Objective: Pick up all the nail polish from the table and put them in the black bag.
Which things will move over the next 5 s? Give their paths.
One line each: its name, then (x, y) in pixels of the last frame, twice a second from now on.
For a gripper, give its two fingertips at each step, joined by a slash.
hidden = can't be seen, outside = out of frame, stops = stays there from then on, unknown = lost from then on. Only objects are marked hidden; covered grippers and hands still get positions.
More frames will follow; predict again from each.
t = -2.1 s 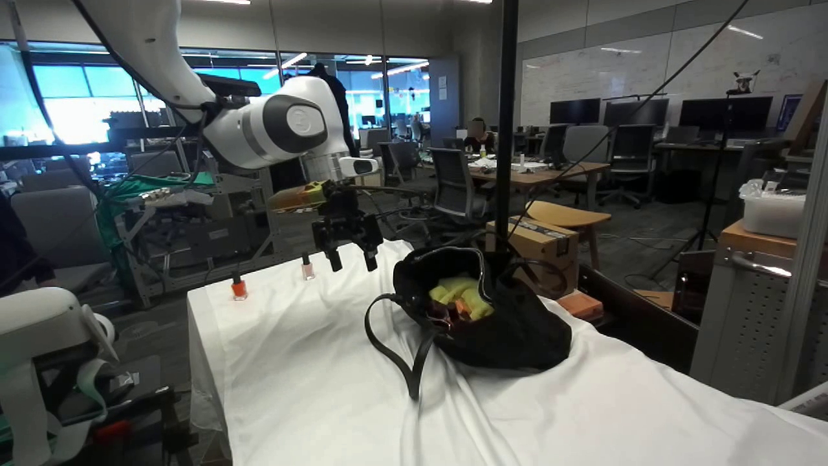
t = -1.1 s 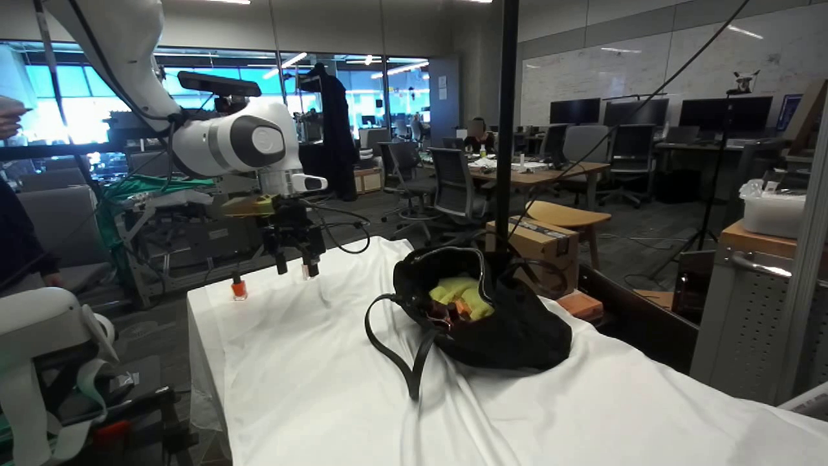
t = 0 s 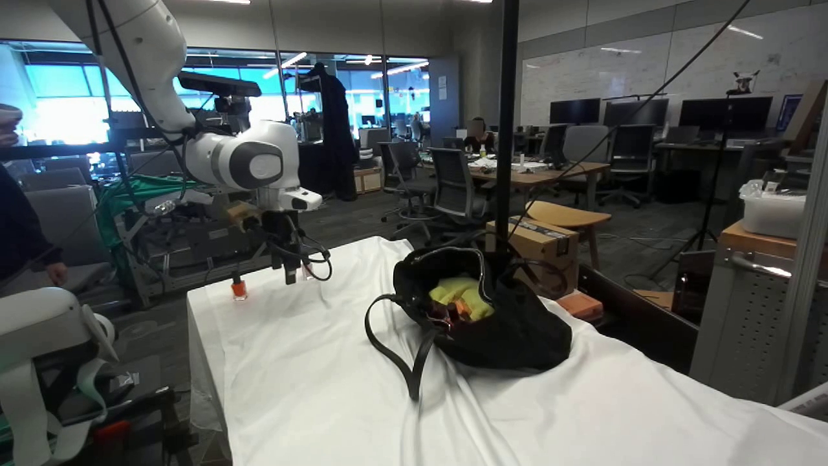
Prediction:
gripper: (292, 282)/(278, 269) (279, 285)/(273, 270) (264, 290)/(263, 275) (256, 290)/(254, 276) (250, 289)/(248, 275) (248, 290)/(246, 275) (247, 289)/(246, 274) (244, 289)/(244, 274) (240, 289)/(240, 275) stops

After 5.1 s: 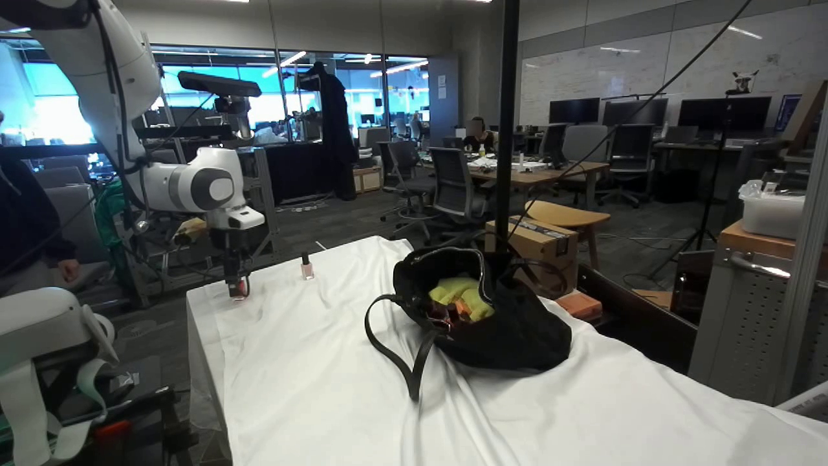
red nail polish bottle: (239, 287) (239, 287) (239, 287) (239, 287) (239, 287) (239, 287) (238, 286) (250, 288) (274, 283) (308, 276) (340, 270)
gripper: (236, 294)/(237, 280) (235, 296)/(236, 281) (237, 295)/(237, 281) (239, 295)/(239, 281) (239, 295)/(237, 281) (239, 296)/(238, 287) (239, 296)/(238, 290) (251, 298)/(250, 292) (278, 294)/(276, 289) (310, 286)/(307, 282) (355, 279)/(349, 276)

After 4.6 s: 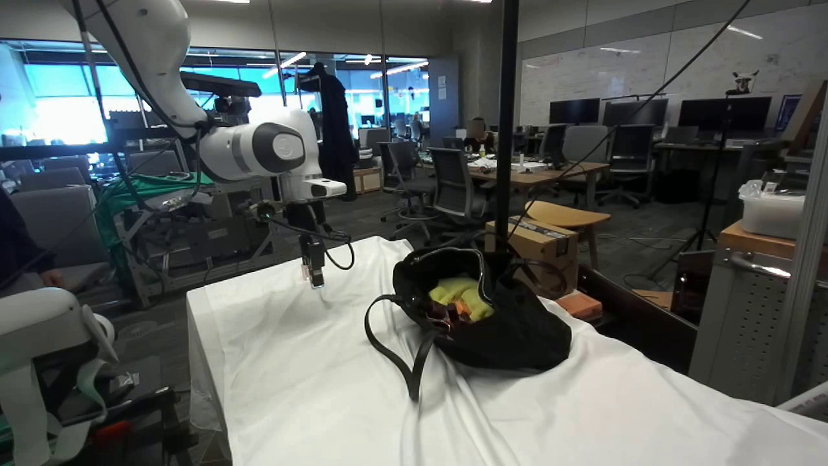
red nail polish bottle: (314, 274) (347, 269) (379, 263) (410, 258) (425, 269) (434, 291) (436, 300) stops
gripper: (319, 284)/(315, 280) (364, 278)/(358, 275) (400, 262)/(393, 261) (424, 268)/(416, 267) (441, 279)/(433, 278) (446, 278)/(431, 276) (447, 276)/(427, 273) (432, 280)/(413, 277) (388, 279)/(371, 277) (344, 280)/(328, 278) (307, 281)/(292, 277)

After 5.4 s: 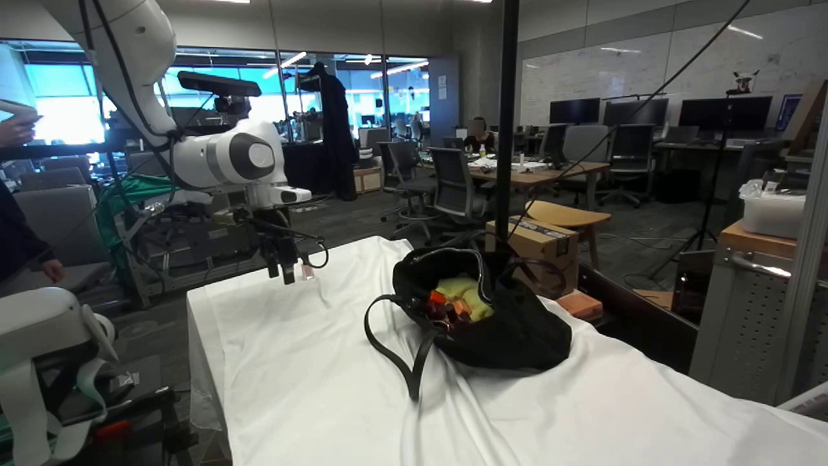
gripper: (291, 282)/(276, 277) (291, 276)/(275, 268) (291, 272)/(274, 262) (294, 268)/(277, 258) (301, 267)/(285, 257) (308, 268)/(291, 258) (313, 271)/(298, 261) (316, 274)/(301, 264) (313, 274)/(299, 264) (312, 275)/(300, 267) (310, 276)/(304, 272)

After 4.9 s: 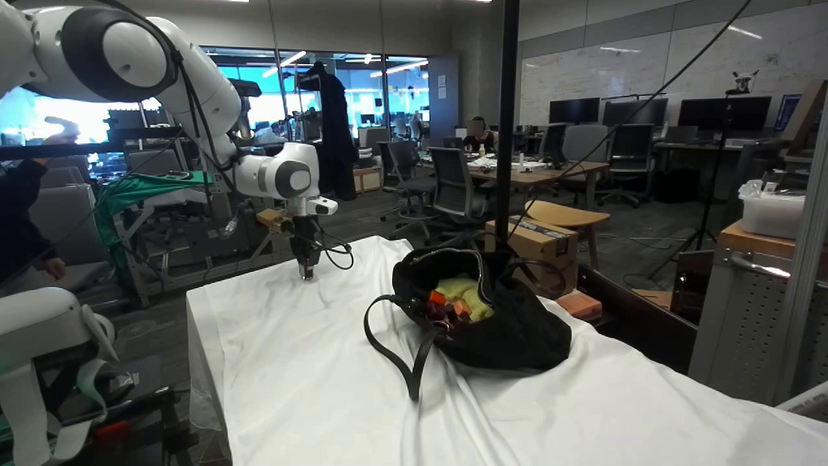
pink nail polish bottle: (305, 268) (304, 269) (321, 267) (351, 263) (384, 260) (409, 257) (421, 255) (433, 253) (442, 268) (450, 311) (450, 315)
gripper: (310, 276)/(304, 272) (309, 278)/(303, 274) (327, 276)/(320, 274) (357, 271)/(350, 269) (393, 268)/(386, 266) (419, 268)/(411, 266) (435, 250)/(427, 249) (447, 263)/(439, 261) (457, 274)/(448, 271) (460, 276)/(442, 270) (421, 271)/(394, 264)

